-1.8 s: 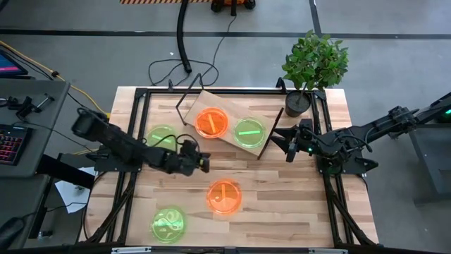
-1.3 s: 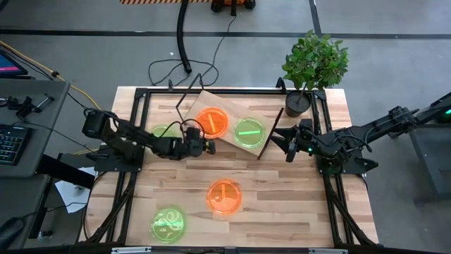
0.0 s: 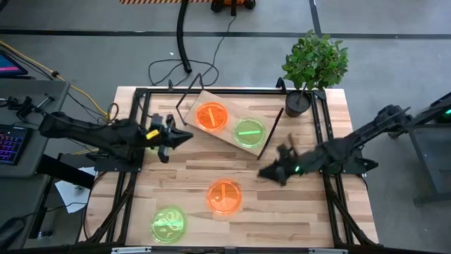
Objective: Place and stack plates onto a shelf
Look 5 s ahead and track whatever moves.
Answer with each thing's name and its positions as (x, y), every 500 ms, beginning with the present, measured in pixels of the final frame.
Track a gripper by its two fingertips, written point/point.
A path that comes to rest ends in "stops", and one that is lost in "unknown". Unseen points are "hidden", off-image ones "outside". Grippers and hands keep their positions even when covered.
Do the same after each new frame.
orange translucent plate: (224, 197) (224, 197) (224, 197) (225, 198) (218, 195) (214, 135) (216, 103) (214, 110) (210, 116) (207, 119) (207, 119)
robot's left gripper: (193, 135)/(193, 135) (188, 131)/(188, 131) (187, 132)/(187, 132) (181, 128)/(181, 128) (168, 117)/(168, 117) (165, 115)/(165, 115) stops
robot's right gripper: (258, 174)/(259, 171) (241, 195)/(247, 195) (235, 192)/(242, 192) (240, 192)/(240, 192) (233, 185)/(233, 185) (218, 128)/(218, 128) (230, 97)/(230, 97) (224, 103)/(224, 103) (219, 106)/(219, 106) (216, 106)/(222, 107) (222, 126)/(226, 121)

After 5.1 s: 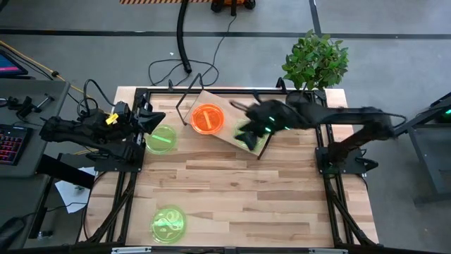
robot's left gripper: (166, 114)/(166, 114) (169, 115)/(169, 115) (170, 115)/(170, 115) (172, 112)/(172, 112) (186, 119)/(187, 123) (174, 134)/(178, 140) (176, 138)/(181, 143) (168, 145)/(174, 148) (168, 147)/(174, 151) (168, 145)/(172, 149) (166, 146)/(170, 150)
robot's right gripper: (234, 135)/(238, 129) (270, 144)/(274, 135) (271, 145)/(275, 138) (255, 135)/(256, 129) (258, 130)/(259, 124) (258, 130)/(260, 124) (259, 130)/(261, 124) (259, 132)/(261, 125) (259, 129)/(261, 122) (260, 126)/(262, 120) (260, 125)/(262, 120)

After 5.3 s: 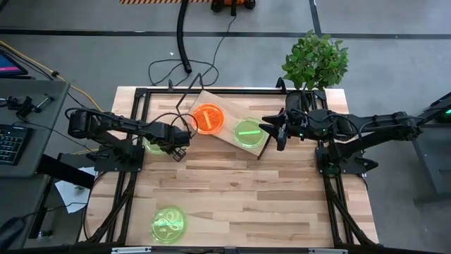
green translucent plate: (159, 139) (188, 136) (217, 133) (247, 131) stops
green translucent plate: (168, 224) (168, 224) (168, 224) (168, 224) (168, 224) (168, 224) (168, 224) (168, 224) (168, 224) (169, 223) (175, 214)
robot's left gripper: (170, 147)/(170, 147) (180, 152)/(180, 152) (203, 150)/(203, 150) (233, 138)/(233, 138) (242, 143)/(242, 143) (244, 138)/(243, 142) (234, 133)/(235, 141) (210, 158)/(209, 166) (183, 196)/(179, 203) (179, 209)/(175, 216) (180, 210)/(176, 217)
robot's right gripper: (260, 125)/(262, 120) (259, 128)/(261, 122) (262, 127)/(263, 120) (268, 116)/(268, 109) (266, 114)/(267, 108) (266, 115)/(267, 108) (266, 116)/(267, 109) (265, 122)/(266, 115) (264, 123)/(265, 116) (261, 127)/(262, 120) (261, 128)/(262, 121)

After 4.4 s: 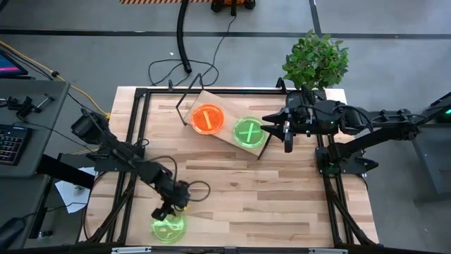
green translucent plate: (168, 224) (174, 215) (180, 205) (188, 190) (188, 190) (187, 190) (189, 191) (189, 191) (189, 191) (189, 192) (195, 185)
robot's left gripper: (180, 209)/(175, 216) (180, 212)/(175, 219) (187, 188)/(184, 195) (198, 174)/(196, 181) (194, 170)/(191, 177) (191, 173)/(189, 179) (201, 157)/(201, 157) (194, 159)/(194, 162) (194, 169)/(192, 176) (192, 176)/(191, 181) (193, 171)/(193, 171)

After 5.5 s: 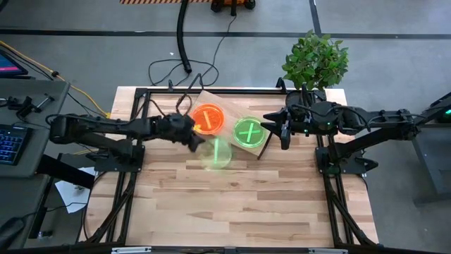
green translucent plate: (216, 152) (238, 131) (252, 126) (251, 130) stops
robot's left gripper: (205, 141)/(205, 141) (225, 121)/(225, 121) (238, 121)/(238, 121) (237, 121)/(238, 122) (234, 117)/(238, 119) (212, 129)/(212, 130) (186, 133)/(186, 133) (179, 141)/(179, 141) stops
robot's right gripper: (261, 124)/(263, 118) (261, 124)/(263, 118) (261, 124)/(264, 118) (262, 125)/(264, 119) (262, 125)/(264, 119) (261, 123)/(263, 117) (260, 122)/(262, 116) (260, 122)/(262, 117) (265, 130)/(266, 125) (290, 145)/(290, 144) (295, 141)/(295, 140)

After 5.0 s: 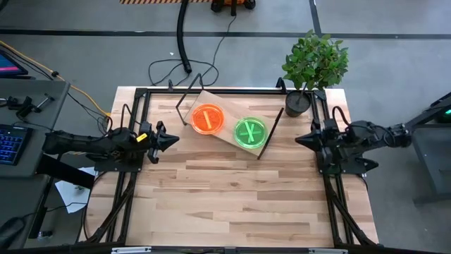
robot's left gripper: (180, 139)/(180, 139) (179, 138)/(179, 138) (180, 140)/(180, 140) (180, 142)/(180, 142) (178, 145)/(178, 145) (178, 145)/(178, 145) (177, 151)/(177, 151) stops
robot's right gripper: (295, 141)/(295, 140) (288, 146)/(288, 146) (285, 145)/(285, 145) (283, 148)/(283, 148) stops

